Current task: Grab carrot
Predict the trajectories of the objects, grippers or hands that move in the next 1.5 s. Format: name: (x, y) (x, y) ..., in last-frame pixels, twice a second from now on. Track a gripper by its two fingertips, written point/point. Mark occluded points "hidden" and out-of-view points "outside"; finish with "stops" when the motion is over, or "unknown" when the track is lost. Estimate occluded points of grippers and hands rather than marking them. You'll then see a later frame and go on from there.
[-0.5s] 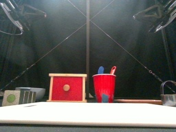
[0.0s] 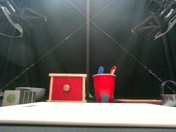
left gripper: (46, 20)/(29, 33) (46, 25)/(28, 36) (46, 26)/(28, 37) (46, 27)/(28, 38)

